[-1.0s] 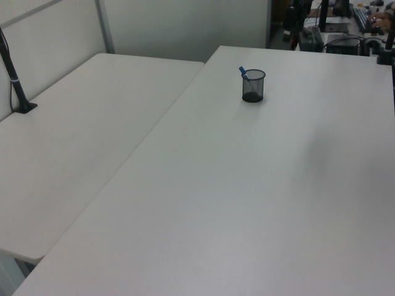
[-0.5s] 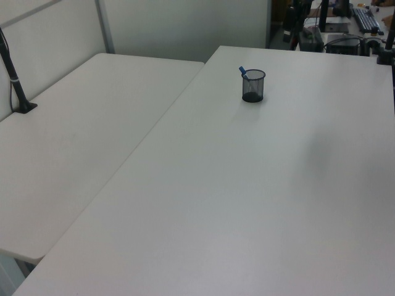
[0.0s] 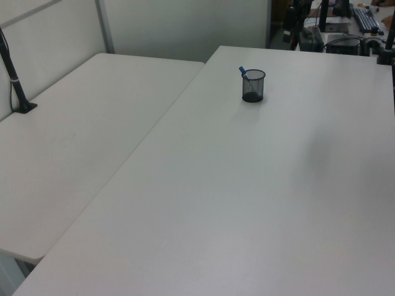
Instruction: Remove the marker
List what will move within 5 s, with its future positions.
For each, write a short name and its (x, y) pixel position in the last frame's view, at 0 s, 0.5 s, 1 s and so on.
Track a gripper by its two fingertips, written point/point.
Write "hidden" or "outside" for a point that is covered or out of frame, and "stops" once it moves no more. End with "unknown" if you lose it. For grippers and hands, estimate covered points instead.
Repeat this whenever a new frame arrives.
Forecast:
blue and white marker: (249, 82) (249, 82) (249, 82) (249, 82) (249, 82) (249, 82) (248, 81) (251, 55) (269, 54) (271, 102) (269, 128)
gripper: (297, 31)/(286, 41) (297, 33)/(290, 44) (275, 43)/(268, 56) (256, 49)/(246, 61) (247, 64)/(237, 75) (242, 68)/(236, 75) (238, 69)/(236, 71) (240, 39)/(237, 41) (256, 31)/(254, 33) (251, 93)/(249, 95) (249, 122)/(247, 125)

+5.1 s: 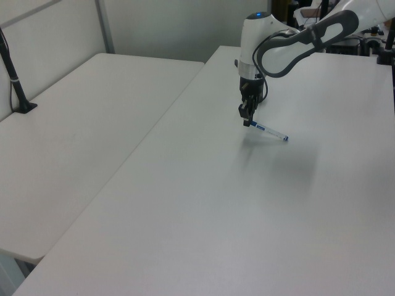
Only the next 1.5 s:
gripper: (249, 123)/(247, 126) (248, 126)/(244, 131) (248, 107)/(237, 118) (271, 64)/(259, 74)

